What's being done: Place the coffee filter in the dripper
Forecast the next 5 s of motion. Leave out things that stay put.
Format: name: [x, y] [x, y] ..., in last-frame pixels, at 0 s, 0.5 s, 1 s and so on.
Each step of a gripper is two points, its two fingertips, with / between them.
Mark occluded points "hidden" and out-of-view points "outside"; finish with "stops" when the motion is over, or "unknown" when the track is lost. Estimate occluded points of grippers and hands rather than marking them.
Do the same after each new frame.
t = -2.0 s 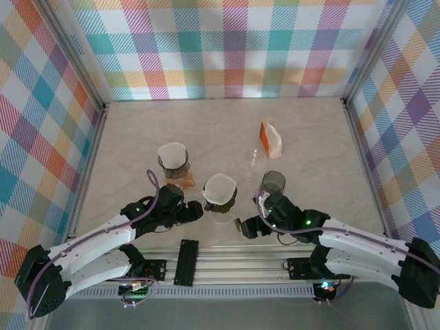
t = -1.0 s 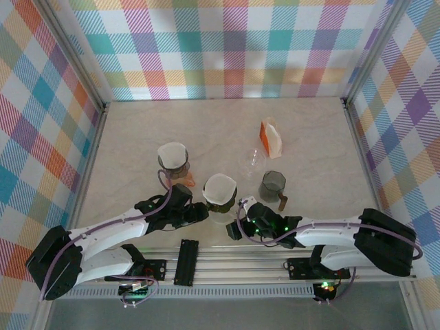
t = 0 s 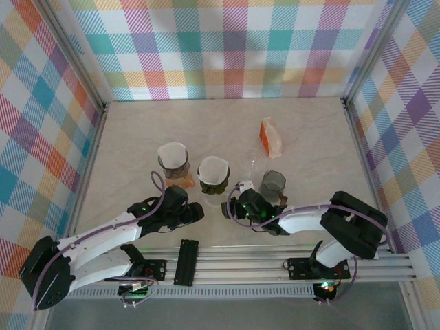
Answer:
green lined dripper on clear glass server: [214, 181] [207, 167] stops
grey glass pitcher with wooden handle: [272, 188] [272, 188] [272, 188] [271, 189] [270, 190] [269, 192] [256, 198] [241, 206] [236, 208] stops
robot's left gripper: [185, 219]/[201, 213] [178, 219]/[193, 213] [174, 218]/[191, 212] [178, 214]/[196, 207] [187, 210]/[206, 205] stops
robot's right gripper: [225, 203]/[242, 198] [218, 189]/[236, 185] [218, 186]/[237, 183] [230, 183]/[250, 181] [261, 161]/[282, 164] [263, 175]/[282, 179] [246, 196]/[263, 196] [232, 209]/[249, 207] [253, 170]/[272, 174] [258, 160]/[270, 162] [263, 162]/[266, 163]

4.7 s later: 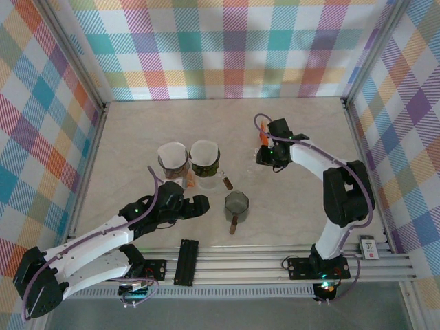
clear dripper: [253, 162] [258, 165] [259, 172] [247, 186] [237, 195] stops
robot's right gripper: [260, 161]/[267, 162] [266, 163]/[267, 163] [274, 167]/[276, 167] [256, 185]/[257, 185] [248, 190]/[249, 190] [247, 191]/[251, 191] [244, 186]/[263, 185] [266, 143]/[281, 144] [266, 131]/[274, 131] [265, 132]/[270, 132] [265, 132]/[268, 132]

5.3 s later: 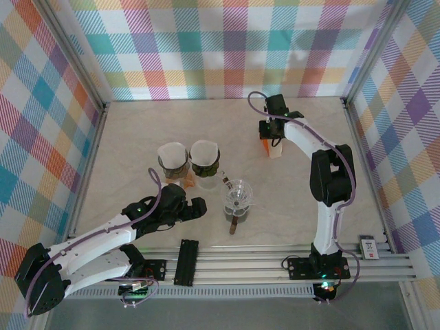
white paper coffee filter: [273, 138] [274, 140] [275, 151] [265, 166] [256, 182] [250, 190] [243, 191] [238, 192] [236, 193] stops
robot's left gripper: [181, 212]/[203, 206] [181, 212]/[203, 206] [183, 208]/[204, 202] [179, 204]/[201, 199] [176, 202]/[199, 197] [176, 202]/[198, 198] [176, 204]/[198, 199] [177, 204]/[198, 200] [177, 204]/[199, 200] [178, 205]/[200, 201] [198, 191]/[214, 189]
robot's right gripper: [266, 132]/[268, 132] [270, 133]/[270, 133] [279, 144]/[280, 144] [268, 159]/[269, 159] [259, 179]/[260, 179] [245, 185]/[246, 185] [235, 190]/[235, 190] [232, 195]/[233, 194] [231, 199]/[232, 198] [226, 199]/[238, 190] [241, 187]/[258, 179]

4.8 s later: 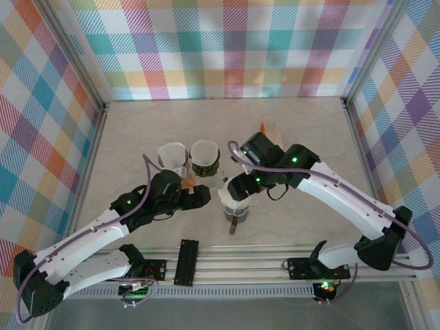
robot's left gripper: [187, 198]/[208, 194] [208, 189]/[218, 188] [209, 190]/[219, 189] [214, 187]/[225, 187] [216, 188]/[224, 187] [216, 191]/[223, 191] stops
robot's right gripper: [233, 191]/[250, 181] [247, 186]/[254, 182] [248, 187]/[252, 185] [247, 187]/[252, 185] [250, 186]/[253, 184] [244, 191]/[260, 183] [238, 198]/[255, 189] [237, 201]/[254, 192] stops

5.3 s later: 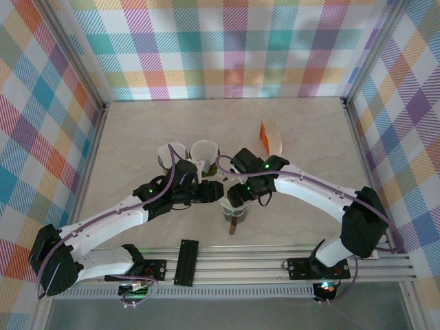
grey lined dripper on orange server: [175, 165] [175, 165] [175, 165] [175, 165] [175, 165] [175, 165] [175, 165] [175, 165] [175, 165] [178, 163] [185, 157]
robot's left gripper: [216, 191]/[224, 190] [217, 191]/[223, 191] [219, 191]/[222, 191] [218, 191]/[223, 191] [213, 189]/[225, 188] [189, 181]/[205, 179] [142, 171]/[151, 164] [159, 187]/[159, 186] [164, 182]/[164, 182] [167, 178]/[167, 178] [174, 169]/[174, 169]
robot's right gripper: [234, 201]/[252, 192] [234, 200]/[252, 191] [234, 200]/[252, 191] [237, 188]/[257, 179] [244, 178]/[266, 169] [247, 177]/[270, 169] [247, 177]/[270, 168] [248, 178]/[271, 170] stops

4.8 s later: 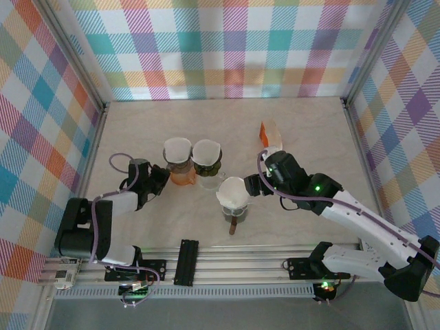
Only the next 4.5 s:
green lined dripper on clear glass server: [208, 164] [216, 163] stops
grey lined dripper on orange server: [179, 160] [192, 153] [195, 152] stops
robot's left gripper: [169, 174]/[169, 174] [179, 165]/[180, 165] [184, 163]/[184, 163] [160, 167]/[163, 164] [130, 163]/[151, 150] [128, 167]/[151, 161] [134, 168]/[157, 163] [136, 164]/[159, 161] stops
robot's right gripper: [249, 179]/[272, 171] [250, 180]/[273, 172] [250, 180]/[273, 172] [253, 181]/[278, 173] [256, 179]/[282, 172] [259, 181]/[285, 173] [261, 179]/[287, 173] [270, 168]/[298, 167] [300, 157]/[325, 161] [295, 160]/[318, 162]

